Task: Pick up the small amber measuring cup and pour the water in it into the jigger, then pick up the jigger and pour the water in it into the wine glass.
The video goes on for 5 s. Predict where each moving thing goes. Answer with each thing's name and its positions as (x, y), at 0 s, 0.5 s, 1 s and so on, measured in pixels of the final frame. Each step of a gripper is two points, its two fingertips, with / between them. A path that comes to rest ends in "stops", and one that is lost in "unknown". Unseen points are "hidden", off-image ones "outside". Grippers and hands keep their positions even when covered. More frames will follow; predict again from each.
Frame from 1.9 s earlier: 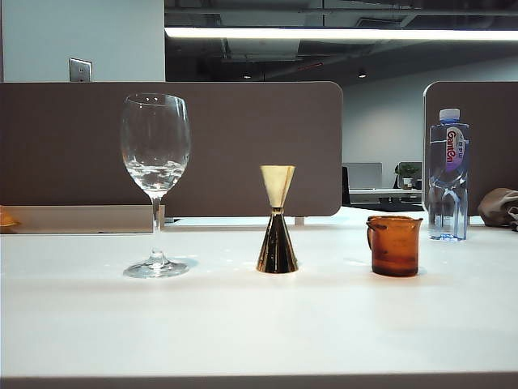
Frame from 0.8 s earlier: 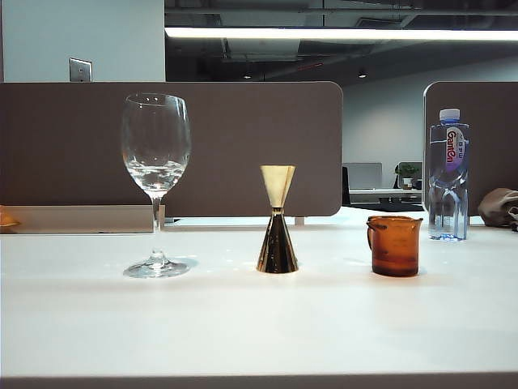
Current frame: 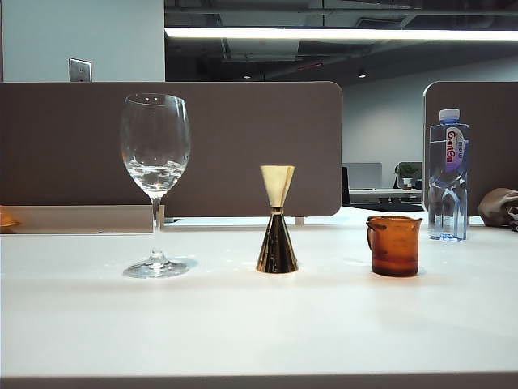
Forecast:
robot's right gripper: outside outside outside outside outside outside outside outside (489, 5)/(491, 5) (429, 141)/(438, 144) (414, 209)/(426, 213)

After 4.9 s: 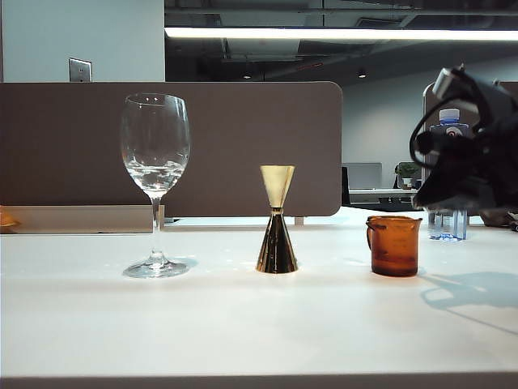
small amber measuring cup: (394, 246) (394, 246) (394, 246) (394, 246) (394, 246) (394, 246) (398, 245) (403, 245) (385, 220) (344, 167) (326, 145)
robot's right gripper: (412, 204)/(425, 207) (408, 219)/(433, 227) (403, 255)/(451, 265) (378, 251)/(434, 260) (349, 256)/(403, 263) (355, 253)/(409, 258) (369, 255)/(399, 257) (375, 255)/(406, 256) (367, 242)/(398, 243) (324, 183)/(351, 182) (301, 154)/(327, 152)

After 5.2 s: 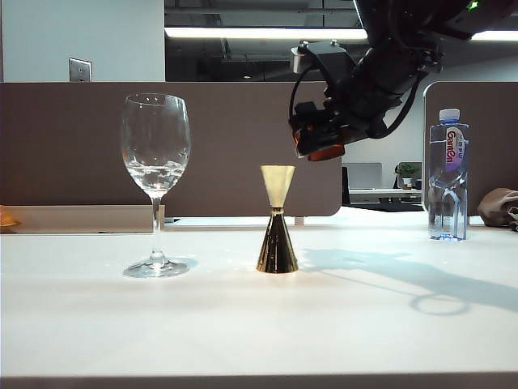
small amber measuring cup: (318, 136) (301, 135) (298, 126) (298, 119) (296, 114) (291, 107) (289, 94) (285, 88) (279, 80) (274, 77) (326, 118)
robot's right gripper: (298, 151)/(323, 145) (285, 156)/(307, 143) (285, 149)/(302, 131) (285, 150)/(297, 127) (284, 141)/(292, 115) (280, 135)/(286, 108) (280, 120)/(283, 90) (274, 114)/(276, 83) (269, 105)/(271, 73) (262, 103)/(264, 71) (305, 110)/(326, 91)

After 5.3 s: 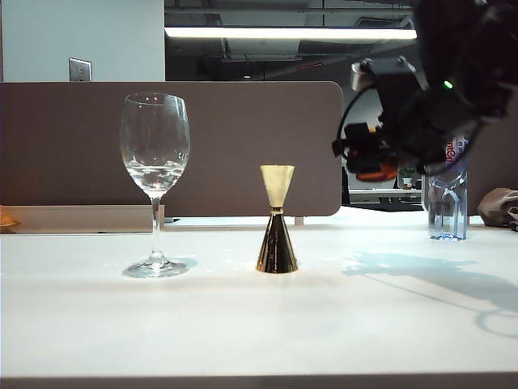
small amber measuring cup: (372, 154) (372, 201) (368, 236) (371, 240) stops
robot's right gripper: (346, 164)/(375, 160) (342, 216)/(370, 217) (341, 246)/(369, 246) (344, 252)/(372, 251) (340, 258)/(379, 257) (348, 250)/(401, 248) (335, 206)/(390, 206) (277, 202)/(315, 206) (258, 203)/(296, 206) (250, 210)/(282, 212) (254, 214)/(280, 216)

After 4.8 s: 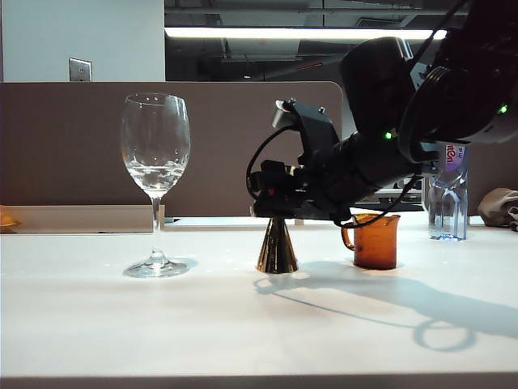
gold jigger: (277, 220) (275, 220) (274, 220) (273, 217) (268, 206) (258, 144) (238, 92) (221, 74) (208, 87) (217, 87) (218, 67)
robot's right gripper: (252, 212)/(282, 214) (257, 215)/(278, 216) (261, 215)/(275, 216) (265, 212)/(276, 213) (258, 202)/(265, 203) (246, 136)/(253, 136) (228, 79)/(234, 79) (210, 67)/(216, 66) (200, 88)/(204, 84) (213, 92)/(215, 86) (212, 73)/(212, 66)

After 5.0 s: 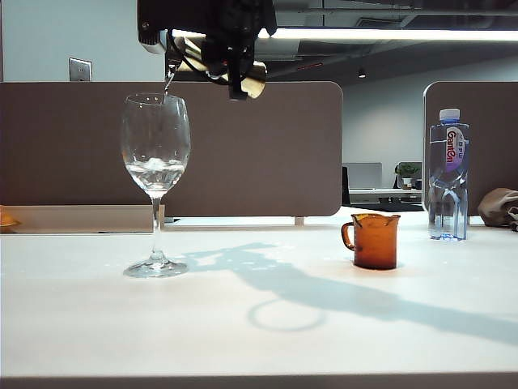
gold jigger: (218, 66) (207, 43) (228, 76) (254, 150) (265, 195) (264, 216) stops
robot's right gripper: (212, 72)/(212, 66) (201, 43)/(199, 36) (219, 57)/(223, 52) (254, 131)/(261, 131) (259, 191)/(266, 191) (258, 210)/(265, 210) (243, 210)/(278, 211) (246, 190)/(292, 192) (376, 138)/(378, 138) (466, 131)/(468, 131) outside

